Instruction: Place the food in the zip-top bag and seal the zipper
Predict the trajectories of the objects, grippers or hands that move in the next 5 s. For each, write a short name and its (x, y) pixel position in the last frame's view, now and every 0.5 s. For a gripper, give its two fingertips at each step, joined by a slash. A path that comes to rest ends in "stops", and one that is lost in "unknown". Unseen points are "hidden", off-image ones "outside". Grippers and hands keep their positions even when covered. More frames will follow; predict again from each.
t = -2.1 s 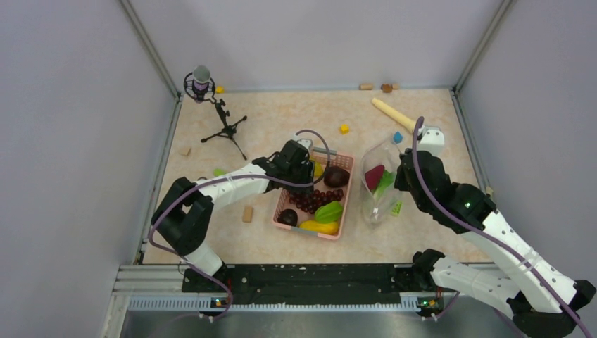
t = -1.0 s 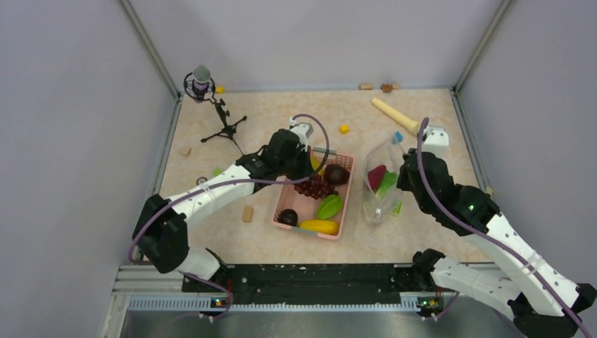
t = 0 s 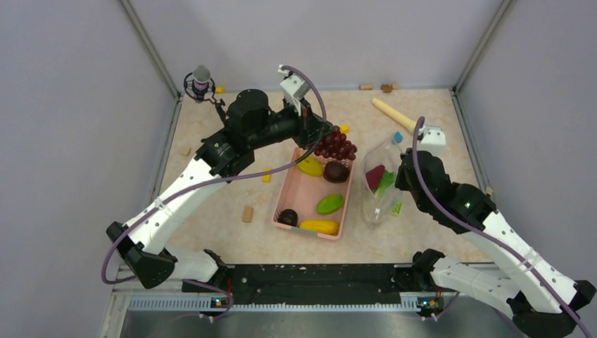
bunch of red grapes: (335, 146) (357, 153) (367, 161) (372, 179) (374, 188) (374, 190) (374, 190) (374, 189) (378, 189) stops
robot's left gripper: (334, 126)/(334, 126) (355, 125)/(355, 125) (376, 142)/(376, 142) (384, 164)/(384, 164) (389, 173)/(391, 181) (384, 165)/(394, 193) (332, 156)/(355, 177) (323, 167)/(347, 181) (350, 180)/(367, 195) (367, 186)/(371, 189) (355, 168)/(355, 168)

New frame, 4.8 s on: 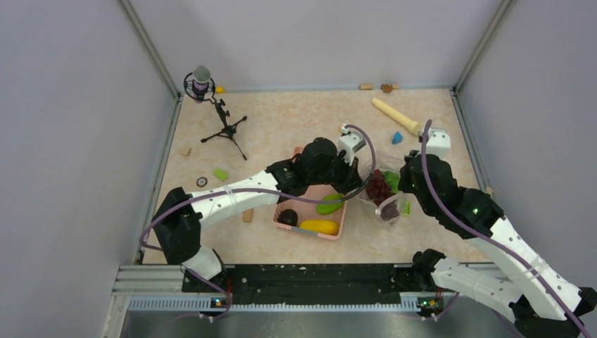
green star fruit: (329, 204) (327, 201) (326, 201) (326, 201) (327, 201) (328, 201) (329, 198) (326, 198) (318, 165) (335, 157) (362, 161)
robot's left gripper: (363, 182)/(363, 182) (354, 162)/(355, 163) (332, 161)/(352, 181) (289, 174)/(313, 184) (312, 182)/(329, 195) (323, 189)/(330, 194) (330, 190)/(330, 190) (327, 191)/(327, 191) (316, 160)/(316, 160) (332, 150)/(332, 150) (358, 148)/(358, 148)

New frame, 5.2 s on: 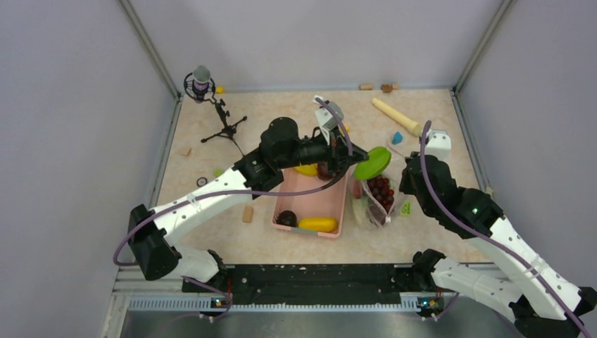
green star fruit: (372, 163) (380, 175) (375, 207) stops
robot's left gripper: (369, 155)/(369, 155) (378, 162)/(381, 167) (366, 156)/(380, 177) (324, 159)/(345, 176) (301, 163)/(325, 172) (306, 169)/(327, 175) (314, 165)/(334, 170) (319, 168)/(337, 173) (323, 172)/(332, 174) (326, 174)/(333, 176) (316, 174)/(323, 176)

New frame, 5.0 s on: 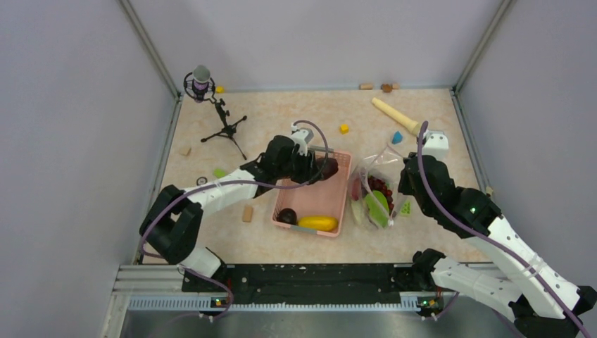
dark red apple: (326, 168) (335, 153) (368, 172) (382, 184) (382, 179) (382, 189) (387, 198) stops
pink plastic basket: (312, 191) (312, 191) (312, 191) (312, 191) (312, 191) (312, 191) (312, 191) (312, 191) (311, 190) (305, 186) (303, 184)
robot's left gripper: (315, 173)/(323, 176) (324, 159)/(329, 165) (358, 173)/(360, 183) (369, 185)/(370, 195) (363, 182)/(363, 182) (358, 170)/(367, 189) (333, 166)/(351, 187) (291, 175)/(317, 177) (294, 181)/(319, 178) (294, 168)/(313, 155) (294, 166)/(308, 149)

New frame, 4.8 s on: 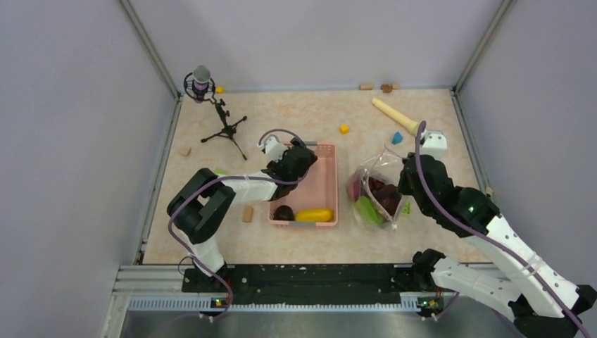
robot's left gripper: (294, 166)/(310, 151) (293, 166)/(304, 150) (289, 165)/(298, 152) (292, 163)/(297, 156) (301, 167)/(302, 166) (284, 161)/(305, 149) (275, 146)/(299, 146) (281, 150)/(303, 156) (278, 152)/(300, 159) (282, 159)/(296, 163) (294, 154)/(309, 158)

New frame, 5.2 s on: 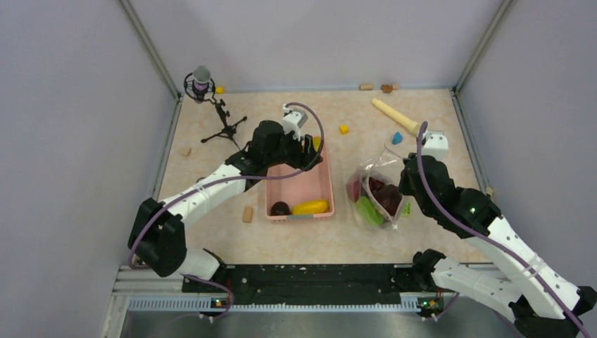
yellow star fruit: (312, 146) (358, 168) (380, 164) (376, 186) (369, 188) (368, 188) (368, 188) (367, 188) stops
robot's left gripper: (309, 152)/(322, 158) (358, 170)/(364, 185) (380, 162)/(387, 179) (382, 164)/(392, 185) (368, 160)/(383, 185) (320, 163)/(343, 179) (293, 179)/(317, 180) (289, 199)/(313, 202) (289, 200)/(310, 210) (297, 200)/(313, 209) (303, 199)/(313, 205)
robot's right gripper: (403, 171)/(403, 171) (402, 172)/(402, 172) (401, 172)/(401, 172) (401, 172)/(401, 172) (401, 172)/(401, 172) (401, 173)/(401, 173) (400, 173)/(400, 173) (397, 173)/(397, 173) (391, 175)/(391, 175) stops

